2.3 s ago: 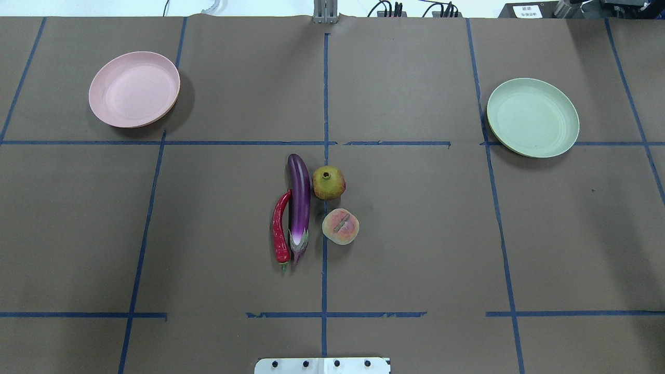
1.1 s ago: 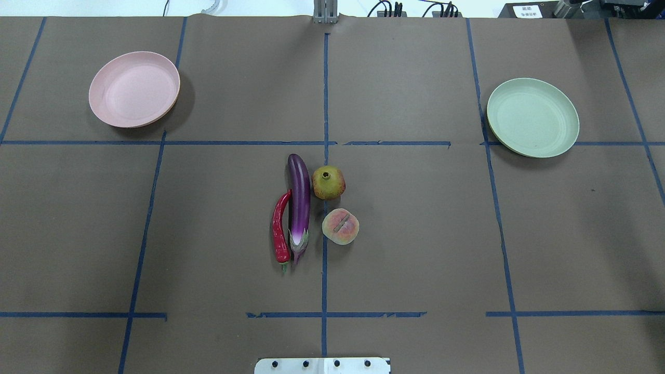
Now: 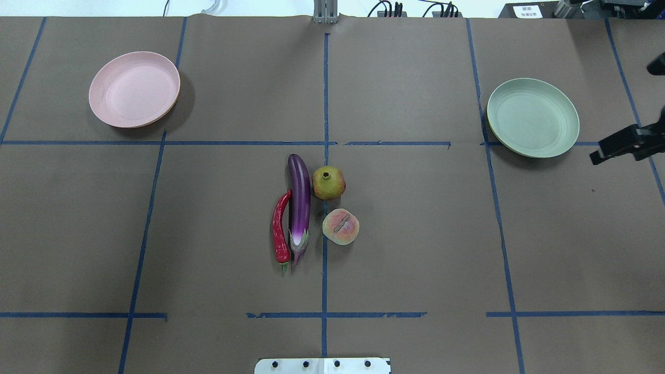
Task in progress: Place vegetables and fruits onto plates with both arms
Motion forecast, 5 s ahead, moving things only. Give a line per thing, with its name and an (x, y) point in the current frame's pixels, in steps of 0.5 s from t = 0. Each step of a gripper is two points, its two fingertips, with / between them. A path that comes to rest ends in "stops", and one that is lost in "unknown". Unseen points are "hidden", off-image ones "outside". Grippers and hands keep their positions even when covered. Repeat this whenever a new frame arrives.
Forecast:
pink peach: (341, 226) (341, 226) (341, 226) (345, 223) (349, 220) (372, 209) (477, 163) (560, 124) (562, 114) stops
robot's left gripper: outside outside outside outside outside outside (43, 172)/(77, 174) (208, 206)/(247, 207) (262, 226)/(301, 230) (280, 222)/(316, 227) (291, 221)/(317, 224)
robot's right gripper: (586, 161)/(625, 158) (420, 177)/(464, 181) (339, 195)/(381, 195) (322, 215)/(363, 209) (317, 226)/(355, 219) (349, 206)/(383, 203) (475, 164)/(508, 154) (540, 125)/(570, 113) (544, 118)/(573, 105) (536, 115)/(571, 100) (529, 112)/(563, 96)

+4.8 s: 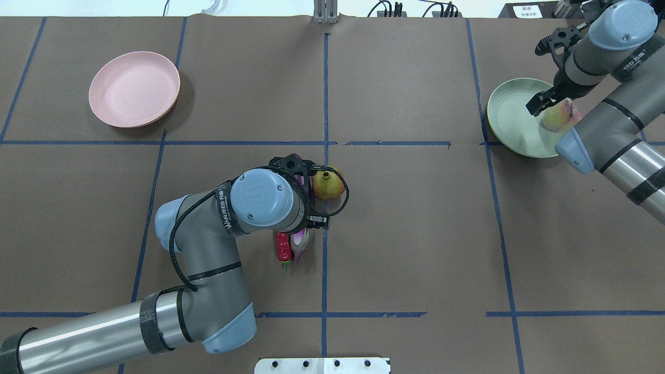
purple eggplant: (299, 206) (304, 206) (274, 159) (221, 116) (161, 78) (130, 59) (129, 61) (135, 69) stops
red chili pepper: (282, 229) hidden (184, 286) stops
robot's left gripper: (287, 220)/(319, 225) (300, 221)/(314, 222) (284, 181)/(299, 181) (193, 109)/(206, 109) (135, 78)/(147, 80) (121, 75)/(133, 77) (127, 76)/(138, 78) (120, 71)/(151, 78) (130, 73)/(165, 80) (138, 82)/(171, 88) (117, 66)/(150, 68)
robot's right gripper: (533, 113)/(567, 97) (509, 117)/(543, 103) (438, 138)/(473, 131) (349, 162)/(388, 164) (312, 184)/(352, 184) stops

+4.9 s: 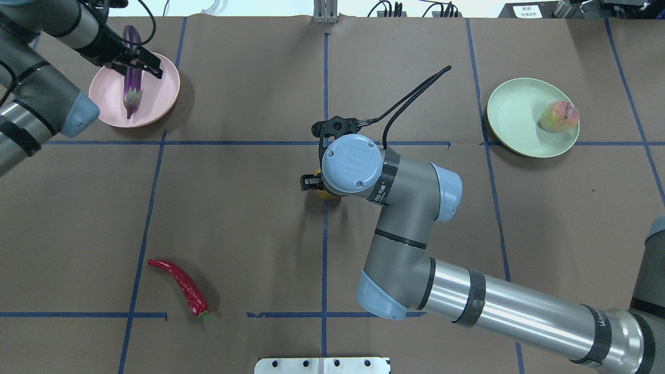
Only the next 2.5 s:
robot's left gripper: (121, 68)/(153, 70) (75, 52)/(106, 49) (34, 41)/(65, 39) (1, 36)/(33, 37) outside outside

